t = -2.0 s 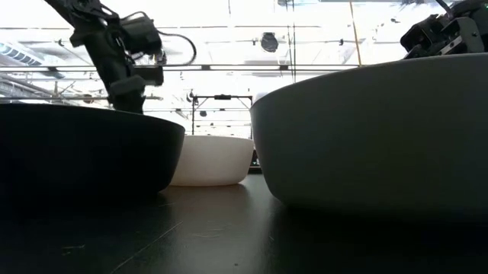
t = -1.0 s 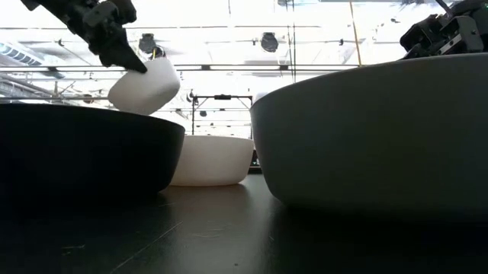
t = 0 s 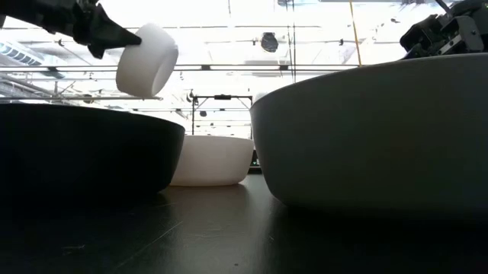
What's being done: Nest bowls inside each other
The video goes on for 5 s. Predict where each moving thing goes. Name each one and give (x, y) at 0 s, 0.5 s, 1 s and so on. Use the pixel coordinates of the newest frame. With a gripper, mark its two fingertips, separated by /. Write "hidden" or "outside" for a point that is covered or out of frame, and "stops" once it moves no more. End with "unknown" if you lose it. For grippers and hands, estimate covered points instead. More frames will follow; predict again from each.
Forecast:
white bowl: (147, 61) (178, 56) (223, 54) (261, 68) (273, 92) (286, 116) (285, 132) (265, 135) (253, 137) (239, 137) (239, 137)
cream bowl: (204, 161) (204, 161) (204, 161) (203, 161) (198, 161) (193, 161) (184, 161) (168, 160) (157, 160) (146, 160) (146, 160)
white bowl: hidden hidden hidden hidden hidden hidden (283, 150) (265, 151) (253, 151) (239, 151) (239, 151)
light gray bowl: hidden hidden hidden hidden hidden hidden (283, 161) (265, 161) (253, 161) (239, 161) (239, 161)
left gripper: (141, 41)/(141, 43) (168, 32)/(167, 35) (210, 26)/(208, 29) (249, 39)/(248, 42) (264, 66)/(264, 67) (280, 93)/(281, 93) (278, 113)/(280, 112) (255, 122)/(257, 120) (244, 126)/(246, 124) (228, 128)/(230, 126) (227, 128)/(230, 126)
right gripper: (389, 82)/(380, 72) (384, 79)/(373, 68) (379, 78)/(366, 67) (378, 78)/(365, 67) (382, 78)/(370, 67) (385, 78)/(375, 67) stops

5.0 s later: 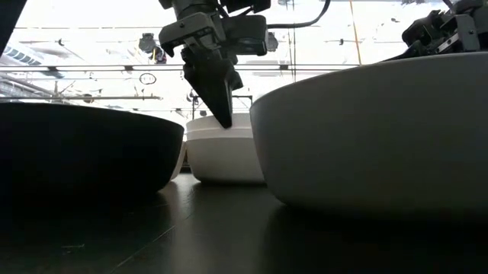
left gripper: (227, 128)/(230, 126) (229, 124)/(235, 121) (236, 96)/(235, 94) (251, 33)/(227, 37) (214, 11)/(183, 28) (174, 31)/(139, 52) (149, 51)/(111, 77) (136, 68)/(98, 96) (131, 82)/(93, 108) stops
right gripper: (387, 78)/(376, 66) (387, 78)/(377, 67) (388, 79)/(379, 68) (391, 81)/(382, 70) (390, 80)/(380, 69) (389, 79)/(379, 68) (389, 79)/(379, 68) (389, 79)/(379, 68) (388, 77)/(377, 66) (386, 66)/(368, 57) (381, 35)/(366, 57)

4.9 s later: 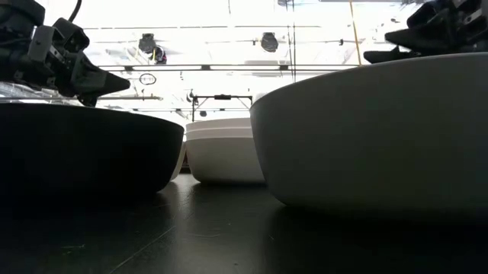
dark gray bowl: (389, 139) (389, 139) (389, 139) (389, 139) (389, 139) (389, 139) (389, 139) (401, 127) (418, 98) (413, 48) (403, 32)
right gripper: (385, 37)/(364, 56) (364, 30)/(377, 62) (345, 65)/(368, 77) (362, 83)/(390, 88) (377, 100)/(412, 99) (386, 112)/(432, 109) (400, 120)/(433, 117) (417, 111)/(427, 110) (430, 86)/(436, 86) (422, 44)/(427, 46) (411, 35)/(415, 39)

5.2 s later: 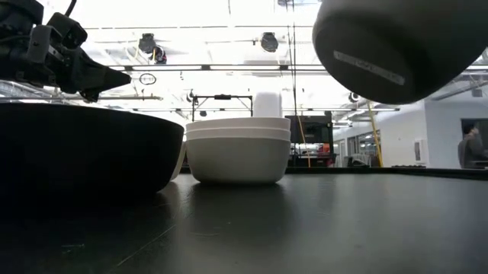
white bowl: (238, 141) (238, 141) (238, 141) (238, 141) (238, 141) (238, 141) (244, 139) (258, 136) (272, 133) (282, 130) (286, 128)
white bowl: (239, 151) (239, 151) (239, 151) (239, 151) (239, 151) (239, 151) (244, 150) (258, 148) (272, 146) (282, 145) (286, 143)
light gray bowl: (239, 161) (239, 161) (239, 161) (239, 161) (239, 161) (239, 161) (244, 161) (258, 161) (272, 161) (282, 161) (286, 161)
dark gray bowl: (402, 36) (375, 58) (354, 59) (346, 30) (308, 41) (275, 57) (259, 74) (267, 93) (276, 112) (282, 123) (286, 123)
right gripper: (409, 41)/(412, 45) (384, 63)/(386, 67) (363, 66)/(365, 70) (353, 42)/(355, 46) (316, 54)/(317, 58) (286, 68)/(288, 72) (271, 83)/(273, 86) (278, 98)/(280, 101) (285, 113)/(288, 115) (289, 122)/(293, 123) (290, 119)/(295, 121)

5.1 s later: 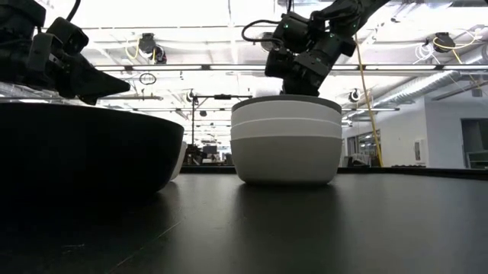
left gripper: (130, 87)/(94, 105) (130, 87)/(94, 105) (130, 87)/(94, 105) (131, 84)/(94, 104) (132, 80)/(94, 102) (133, 75)/(94, 100) (133, 73)/(92, 98) (132, 86)/(107, 94) (135, 107)/(139, 95) (138, 120)/(141, 107) (127, 135)/(130, 125)
right gripper: (291, 119)/(295, 121) (275, 92)/(297, 94) (283, 60)/(309, 73) (325, 40)/(345, 72) (354, 36)/(368, 78) (367, 40)/(374, 84) (377, 43)/(380, 89) stops

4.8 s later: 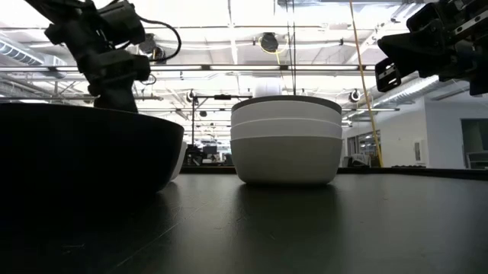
cream bowl: (146, 160) (146, 160) (146, 159) (149, 158) (152, 151) (158, 127) (157, 107) (154, 87) (159, 62) (194, 38) (252, 41)
left gripper: (135, 130)/(135, 119) (119, 143)/(126, 134) (122, 150)/(129, 145) (128, 149)/(132, 146) (134, 144)/(137, 143) (143, 128)/(145, 128) (143, 112)/(144, 113) (140, 96)/(140, 98) (147, 78)/(146, 81) (185, 59)/(183, 62) (239, 61)/(237, 64)

